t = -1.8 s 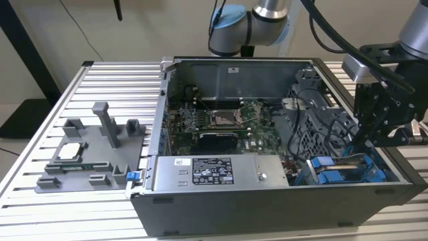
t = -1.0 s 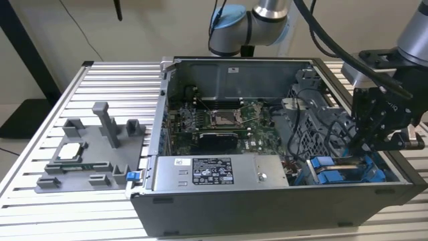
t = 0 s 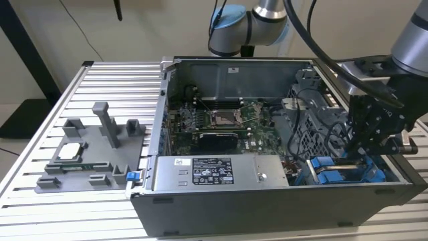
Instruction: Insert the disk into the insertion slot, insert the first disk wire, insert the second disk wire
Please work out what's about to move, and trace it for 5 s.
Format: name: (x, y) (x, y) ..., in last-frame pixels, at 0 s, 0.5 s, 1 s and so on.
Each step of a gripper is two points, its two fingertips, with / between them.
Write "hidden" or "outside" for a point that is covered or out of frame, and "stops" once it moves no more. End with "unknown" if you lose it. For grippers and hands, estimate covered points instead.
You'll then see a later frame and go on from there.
gripper: (353, 153)/(353, 153) (353, 153)/(353, 153) (353, 154)/(353, 154) (353, 154)/(353, 154) (353, 154)/(353, 154) (353, 154)/(353, 154) (353, 155)/(353, 155) (352, 156)/(352, 156) (347, 129)/(373, 167) (350, 123)/(377, 161) (349, 117)/(376, 155)

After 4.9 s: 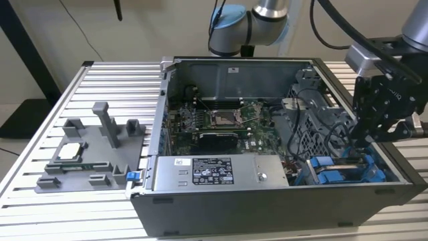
gripper: (349, 118)/(376, 156) (348, 114)/(374, 150) (351, 111)/(377, 147) (359, 110)/(386, 146) (363, 110)/(391, 145) (362, 110)/(389, 145) (363, 108)/(390, 144) (362, 109)/(389, 144) (361, 110)/(387, 146) (360, 108)/(384, 145) (361, 116)/(377, 139)

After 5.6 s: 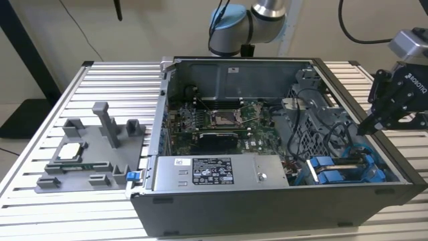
gripper: (365, 130)/(365, 130) (365, 130)/(365, 130) (365, 126)/(365, 126) (363, 121)/(363, 121) (361, 119)/(361, 119) (357, 122)/(357, 122) (354, 125)/(354, 125) (354, 127)/(354, 127) (350, 129)/(350, 129) (348, 131)/(348, 131) (349, 133)/(349, 133)

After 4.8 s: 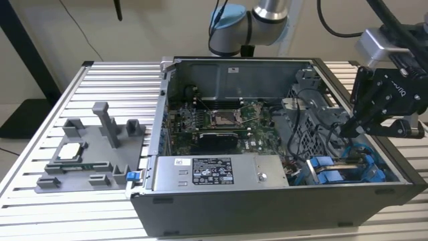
gripper: (349, 132)/(349, 132) (349, 135)/(349, 135) (348, 137)/(348, 137) (348, 140)/(348, 140) (346, 144)/(346, 144) (344, 148)/(344, 148) (346, 149)/(346, 149) (347, 149)/(347, 149) (348, 150)/(348, 150) stops

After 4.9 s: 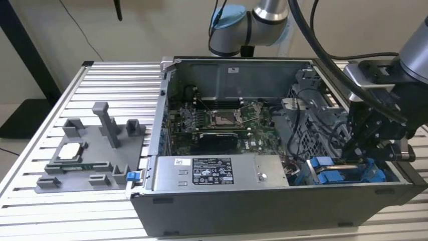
gripper: (350, 153)/(350, 153) (349, 154)/(349, 154) (349, 154)/(349, 154) (349, 154)/(349, 154) (349, 154)/(349, 154) (349, 155)/(349, 155) (348, 155)/(348, 155) (348, 155)/(348, 155) (342, 131)/(362, 173) (345, 126)/(365, 168) (348, 122)/(369, 165)

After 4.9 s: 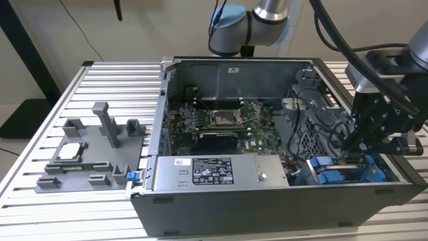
gripper: (347, 122)/(368, 165) (348, 120)/(369, 163) (346, 119)/(366, 162) (344, 115)/(362, 159) (347, 137)/(347, 137) (348, 138)/(348, 138) (350, 141)/(350, 141) (354, 144)/(354, 144) (358, 148)/(358, 148) (358, 152)/(358, 152) (357, 154)/(357, 154)

